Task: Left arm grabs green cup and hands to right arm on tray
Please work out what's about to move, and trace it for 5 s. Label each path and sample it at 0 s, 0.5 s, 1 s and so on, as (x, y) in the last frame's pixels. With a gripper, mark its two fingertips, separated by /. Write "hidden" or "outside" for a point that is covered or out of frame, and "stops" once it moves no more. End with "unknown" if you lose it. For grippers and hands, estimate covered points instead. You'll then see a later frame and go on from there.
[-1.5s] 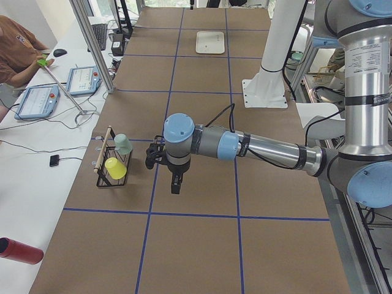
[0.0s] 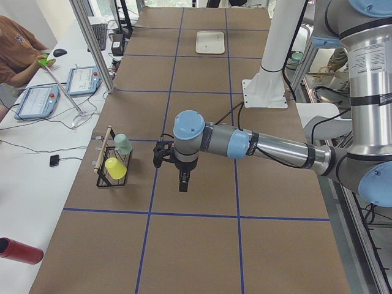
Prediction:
robot's left gripper: (181, 186)/(183, 165) (172, 170)/(176, 150) (157, 146)/(161, 130) (144, 135)/(148, 120) (130, 135)/(134, 121) (123, 143)/(127, 129) (121, 145)/(126, 131) (120, 145)/(126, 132) stops

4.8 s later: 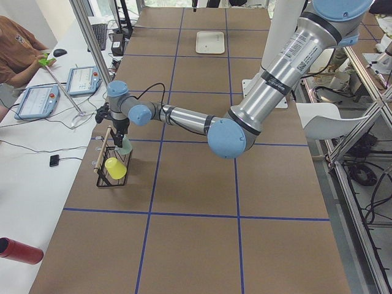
pale green cup: (123, 144) (123, 140) (122, 135) (122, 131) (137, 111) (153, 91) hidden hidden hidden hidden hidden
robot's left gripper: (121, 147)/(126, 134) (119, 147)/(125, 135) (119, 144)/(123, 135) (118, 133)/(122, 124) (125, 115)/(129, 106) (152, 91)/(152, 82) (187, 57)/(183, 48) (199, 38)/(194, 27) (199, 27)/(193, 17) (198, 27)/(191, 17) (197, 28)/(190, 18)
robot's right gripper: (195, 11)/(194, 7) (195, 11)/(194, 7) (195, 11)/(194, 7) (195, 11)/(194, 7) (195, 12)/(194, 8) (195, 16)/(193, 12) (191, 21)/(190, 19) (188, 19)/(189, 21) (190, 14)/(191, 20) (192, 14)/(195, 24) (196, 15)/(200, 29)

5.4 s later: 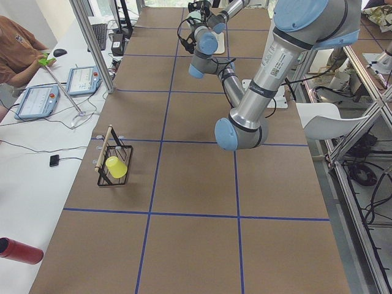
pale green cup: (195, 18) (197, 17) (200, 16) (203, 15) (204, 15) (205, 14) (205, 14) (206, 14) (206, 13) (203, 17) (198, 22)
robot's left gripper: (198, 27)/(191, 18) (200, 26)/(192, 18) (203, 25)/(195, 17) (207, 24)/(199, 17) (208, 24)/(199, 16) (208, 23)/(199, 16) (208, 23)/(200, 16) (209, 25)/(199, 16) (210, 25)/(198, 14) (199, 31)/(188, 18) (188, 43)/(179, 28)
robot's right gripper: (198, 17)/(201, 31) (198, 17)/(201, 32) (198, 17)/(201, 31) (199, 16)/(202, 30) (203, 16)/(205, 28) (205, 18)/(207, 27) (207, 20)/(207, 23) (207, 21)/(207, 22) (207, 20)/(207, 21) (202, 26)/(202, 27) (196, 32)/(196, 33)

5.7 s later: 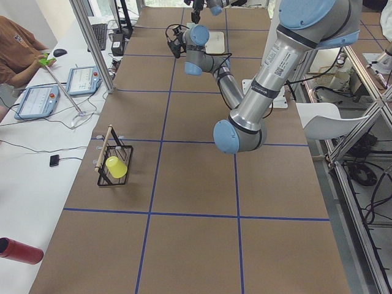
pale green cup: (192, 28) (199, 31) (206, 33) (207, 35) (209, 36) stops
robot's left gripper: (183, 51)/(174, 35) (182, 52)/(174, 37) (182, 53)/(173, 38) (182, 53)/(173, 38) (182, 53)/(174, 38) (182, 52)/(174, 38) (182, 52)/(174, 37) (179, 60)/(171, 45) (165, 90)/(161, 74) (154, 139)/(157, 123) (153, 176)/(161, 159)
robot's right gripper: (195, 29)/(195, 29) (201, 29)/(201, 29) (206, 30)/(206, 30) (210, 32)/(210, 32) (210, 33)/(210, 33) (210, 33)/(210, 32) (209, 29)/(209, 26) (205, 21)/(205, 18) (194, 12)/(194, 7) (188, 4)/outside (188, 3)/outside

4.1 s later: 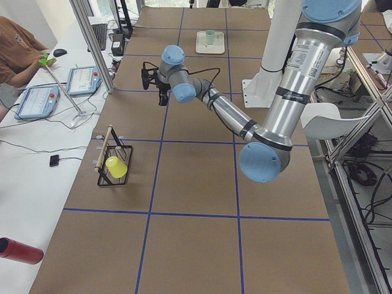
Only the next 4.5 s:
robot's left gripper: (160, 104)/(158, 88) (152, 151)/(158, 135) (156, 186)/(164, 166) (163, 206)/(168, 183) (166, 205)/(169, 182) (173, 205)/(177, 182) stops

